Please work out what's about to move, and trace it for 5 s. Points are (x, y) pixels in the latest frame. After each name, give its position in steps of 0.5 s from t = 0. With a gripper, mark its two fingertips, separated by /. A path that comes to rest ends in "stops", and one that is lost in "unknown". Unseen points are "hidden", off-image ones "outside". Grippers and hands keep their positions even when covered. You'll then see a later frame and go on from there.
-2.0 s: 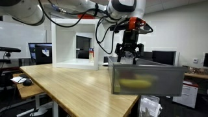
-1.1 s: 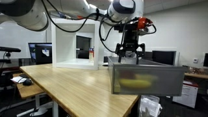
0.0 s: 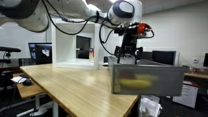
gripper: (135, 67)/(119, 65) (135, 68)/(119, 66) (134, 72)/(118, 69) (134, 73)/(118, 70) (134, 74)/(119, 71) (134, 74)/(119, 71) (133, 75)/(119, 72) (132, 75)/(121, 73) (132, 69)/(128, 69) (133, 66)/(131, 66) (137, 70)/(127, 69)

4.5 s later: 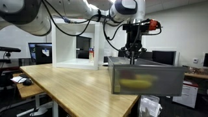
gripper: (133, 66)/(131, 66) (137, 70)/(127, 69) (140, 70)/(124, 68) (137, 71)/(121, 68) (136, 70)/(120, 67) (135, 72)/(119, 68) (134, 75)/(118, 71) (134, 76)/(121, 73) (131, 76)/(125, 74) (130, 75)/(127, 75) (131, 73)/(128, 72)

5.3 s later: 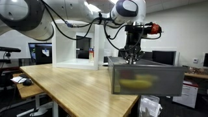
gripper: (131, 69)/(129, 68) (129, 65)/(127, 65) (127, 62)/(124, 61) (127, 64)/(124, 63) (122, 66)/(120, 65) (118, 67)/(116, 66) (118, 66)/(115, 66) (120, 66)/(114, 65) (126, 66)/(114, 64) (134, 66)/(117, 63) (133, 69)/(120, 66)

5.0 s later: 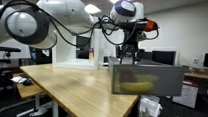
red cup: (127, 77) (127, 77) (128, 77) (128, 77) (128, 76) (127, 76) (126, 76) (125, 74) (124, 69) (121, 66) (120, 64)
gripper: (133, 69)/(120, 66) (128, 73)/(126, 73) (130, 77)/(129, 77) (133, 76)/(132, 76) (131, 72)/(131, 72) (129, 72)/(129, 72) (128, 71)/(127, 71) (126, 67)/(126, 67) (125, 64)/(125, 64) (124, 62)/(124, 62) (121, 58)/(121, 58)

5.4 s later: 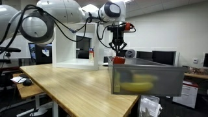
red cup: (119, 62) (118, 61) (118, 61) (129, 64) (131, 65) stops
gripper: (117, 56)/(117, 56) (115, 56)/(115, 56) (115, 56)/(115, 56) (113, 56)/(113, 56) (113, 56)/(113, 56) (115, 56)/(113, 56) (122, 55)/(114, 55) (127, 53)/(115, 53) (126, 54)/(112, 53) (128, 54)/(115, 53) (133, 52)/(121, 53)

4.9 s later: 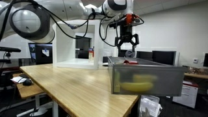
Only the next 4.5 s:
gripper: (133, 52)/(120, 53) (134, 52)/(122, 53) (134, 51)/(122, 52) (134, 51)/(122, 52) (132, 50)/(121, 52) (131, 50)/(120, 51) (130, 50)/(119, 51) (130, 48)/(118, 50) (130, 45)/(117, 47) (130, 42)/(117, 45)

